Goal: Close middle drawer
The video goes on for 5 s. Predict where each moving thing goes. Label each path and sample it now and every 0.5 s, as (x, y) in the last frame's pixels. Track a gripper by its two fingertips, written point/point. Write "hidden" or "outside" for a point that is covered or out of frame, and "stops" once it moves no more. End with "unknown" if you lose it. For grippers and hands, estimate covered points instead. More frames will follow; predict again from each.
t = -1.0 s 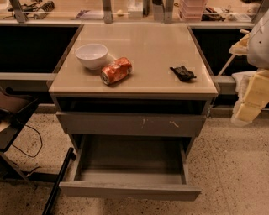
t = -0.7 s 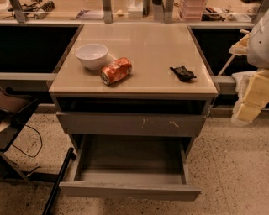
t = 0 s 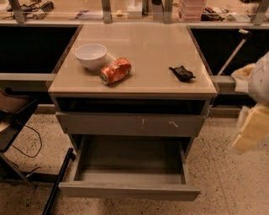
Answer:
gray drawer: (130, 167) (130, 167) (130, 167) (130, 167) (130, 167) (130, 167) (130, 167) (130, 167) (130, 167) (131, 162) (131, 158)
robot gripper: (232, 76)/(234, 150) (227, 116)/(224, 186) (214, 162)/(207, 213) (207, 181)/(201, 213) (208, 184)/(202, 213) (198, 201)/(187, 213) (181, 208)/(170, 213) (167, 206)/(156, 213) (164, 197)/(153, 213) (166, 190)/(154, 213) (164, 182)/(153, 212)

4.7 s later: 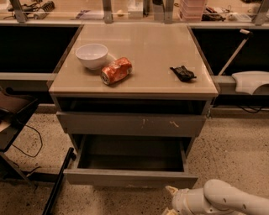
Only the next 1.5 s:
gray drawer: (131, 161) (131, 157) (132, 154) (132, 151)
robot gripper: (166, 187)/(155, 213) (163, 179)/(152, 211) (159, 171)/(148, 207) (156, 165)/(146, 204)

